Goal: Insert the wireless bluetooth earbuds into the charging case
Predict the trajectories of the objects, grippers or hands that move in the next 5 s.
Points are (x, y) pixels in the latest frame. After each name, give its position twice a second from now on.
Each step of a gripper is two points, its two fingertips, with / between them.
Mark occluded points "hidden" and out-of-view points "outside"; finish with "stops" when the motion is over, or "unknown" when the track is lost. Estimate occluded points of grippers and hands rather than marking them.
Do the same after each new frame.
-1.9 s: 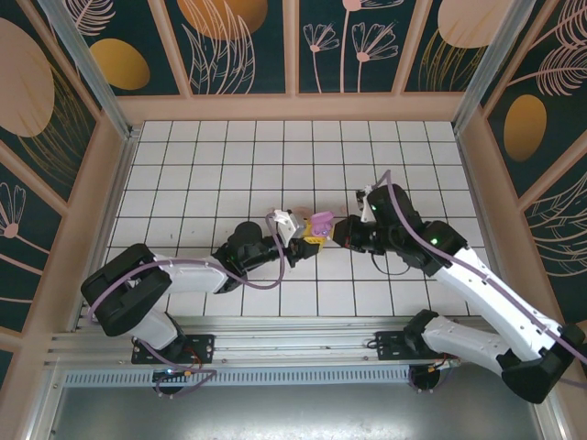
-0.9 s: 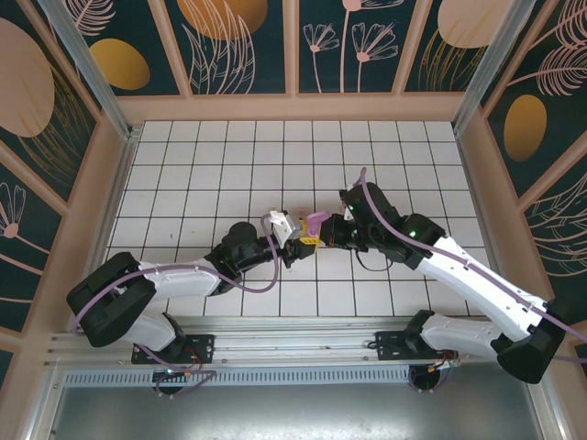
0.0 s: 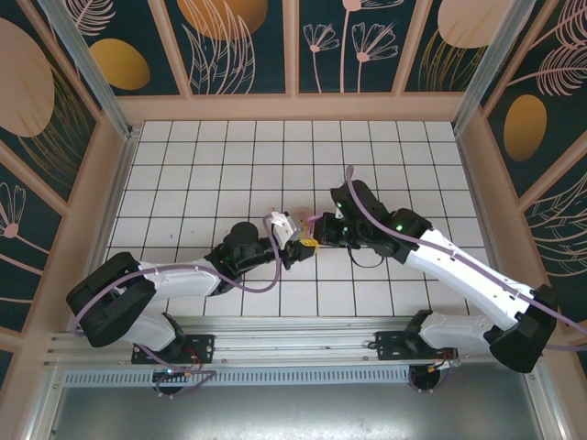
purple charging case: (316, 226) (316, 226) (316, 226) (316, 227) (315, 227) (313, 225) (311, 225) (309, 225) (307, 223) (306, 220) (301, 213)
robot's left gripper: (315, 230)/(320, 239) (315, 230)/(320, 239) (316, 230)/(320, 239) (315, 231)/(320, 240) (316, 230)/(321, 239) (312, 226)/(317, 236) (309, 228)/(314, 237) (306, 227)/(312, 236) (304, 222)/(309, 231) (302, 220)/(308, 229) (305, 217)/(311, 226)
robot's right gripper: (317, 232)/(318, 232) (315, 231)/(319, 232) (314, 230)/(320, 231) (312, 230)/(319, 231) (311, 226)/(319, 228) (317, 218)/(323, 219) (321, 203)/(326, 204) (315, 206)/(320, 207) (319, 212)/(326, 213) (315, 214)/(328, 219) (309, 216)/(313, 219)

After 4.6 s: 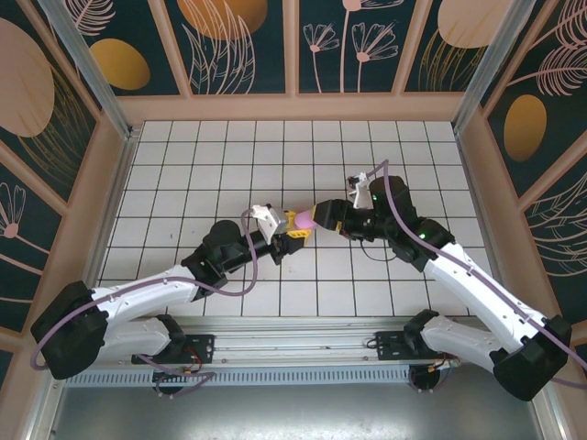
purple charging case: (305, 220) (301, 212) (296, 204) (287, 197) (265, 200) (243, 202) (234, 203) hidden hidden hidden hidden
robot's left gripper: (303, 219)/(309, 229) (305, 216)/(311, 226) (284, 200)/(308, 227) (228, 199)/(261, 213) (215, 216)/(249, 224) (208, 219)/(242, 226) (212, 218)/(246, 225) (237, 215)/(267, 229) (247, 206)/(273, 215) (244, 205)/(268, 211) (244, 203)/(268, 210)
robot's right gripper: (312, 215)/(324, 220) (310, 215)/(313, 218) (314, 201)/(318, 205) (280, 188)/(284, 192) (234, 194)/(240, 197) (231, 196)/(243, 201) (234, 191)/(247, 194) (282, 202)/(296, 203) (300, 209)/(314, 202) (299, 215)/(309, 205) (296, 218)/(305, 207)

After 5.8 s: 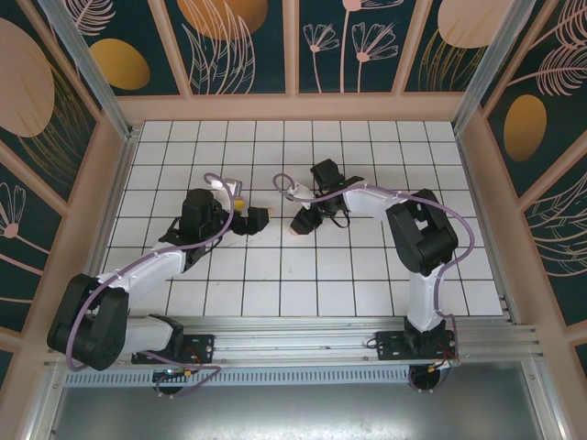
pink charging case: (299, 228) (299, 229) (298, 229) (298, 229) (300, 230) (302, 232) (305, 221) (303, 221) (303, 221) (303, 214) (308, 197)
robot's left gripper: (244, 203)/(268, 210) (250, 205)/(271, 214) (272, 223)/(291, 240) (282, 230)/(299, 249) (289, 229)/(299, 242) (296, 234)/(301, 241) (300, 221)/(305, 228) (299, 223)/(303, 231) (300, 225)/(303, 232) (292, 209)/(304, 227) (283, 190)/(294, 209)
robot's right gripper: (293, 227)/(299, 217) (300, 225)/(306, 215) (322, 213)/(334, 207) (339, 214)/(352, 213) (344, 214)/(357, 214) (342, 217)/(355, 219) (330, 213)/(341, 219) (306, 218)/(320, 223) (305, 220)/(313, 224) (306, 216)/(309, 219) (315, 195)/(316, 199)

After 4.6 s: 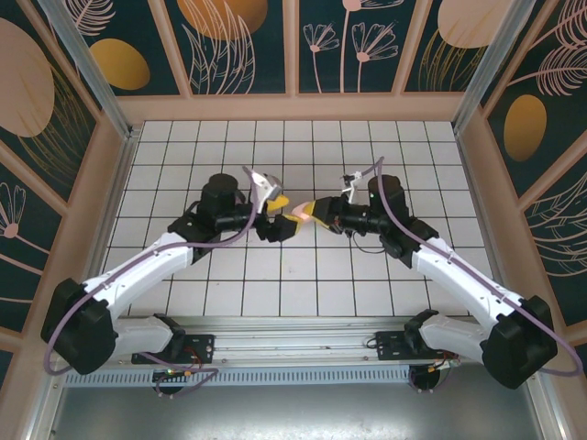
pink charging case: (303, 212) (309, 193) (308, 191) (305, 192) (305, 192) (306, 193) (299, 204) (291, 215) stops
robot's left gripper: (288, 202)/(301, 220) (286, 190)/(296, 210) (297, 196)/(303, 213) (302, 190)/(308, 204) (304, 190)/(309, 205) (306, 193)/(308, 202) (299, 200)/(302, 209) (288, 217)/(291, 226) stops
robot's right gripper: (307, 211)/(310, 214) (316, 193)/(316, 196) (315, 189)/(314, 194) (312, 192)/(311, 196) (311, 191)/(311, 196) (311, 191)/(311, 196) (322, 180)/(330, 186) (315, 215)/(329, 198) (303, 232)/(314, 211) (297, 231)/(308, 211) (296, 224)/(309, 205)

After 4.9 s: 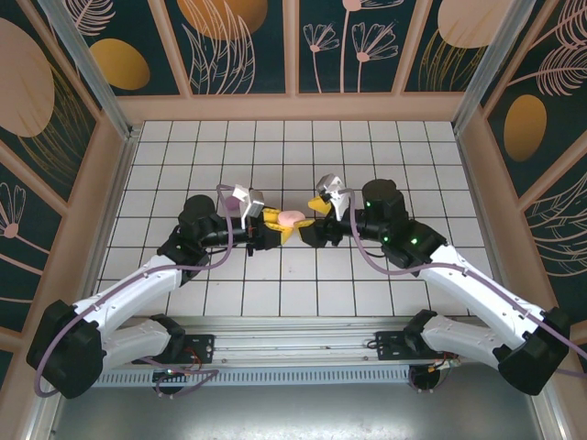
pink charging case: (291, 218) (288, 215) (288, 213) (288, 211) (279, 212) (265, 214) (261, 219) (260, 220) (260, 221) (267, 222) (280, 218)
robot's left gripper: (289, 221)/(292, 229) (288, 218)/(290, 226) (290, 224)/(292, 232) (288, 219)/(291, 227) (278, 220)/(282, 227) (264, 222)/(269, 230) (259, 226)/(264, 234) (259, 227)/(265, 235) (259, 229)/(265, 237) (263, 231)/(269, 239) (278, 225)/(282, 232)
robot's right gripper: (296, 224)/(309, 205) (296, 215)/(310, 199) (298, 203)/(314, 189) (304, 206)/(319, 193) (320, 182)/(334, 184) (284, 203)/(293, 206) (268, 211)/(275, 213) (270, 209)/(276, 211) (270, 211)/(275, 212) (295, 206)/(298, 207) (330, 203)/(333, 204)

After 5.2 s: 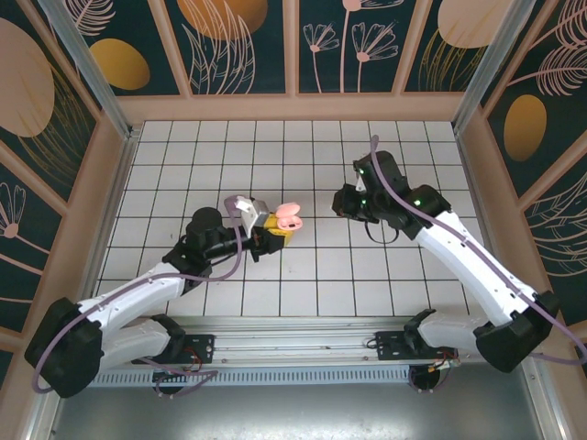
pink charging case: (289, 216) (295, 217) (299, 217) (300, 218) (301, 218) (301, 219) hidden hidden (300, 216) (296, 215) (291, 217)
robot's left gripper: (286, 223)/(291, 231) (298, 223)/(301, 231) (298, 223)/(302, 232) (298, 224)/(303, 232) (298, 224)/(302, 232) (298, 225)/(303, 233) (298, 225)/(302, 234) (298, 224)/(303, 233) (298, 223)/(302, 232) (294, 220)/(298, 228) (289, 224)/(294, 232)
robot's right gripper: (336, 204)/(339, 204) (315, 214)/(318, 215) (304, 217)/(306, 217) (302, 219)/(305, 219) (298, 222)/(301, 222) (300, 224)/(303, 224) (296, 224)/(304, 224) (293, 222)/(302, 222) (294, 215)/(302, 215) (337, 191)/(345, 194) (346, 210)/(351, 212)

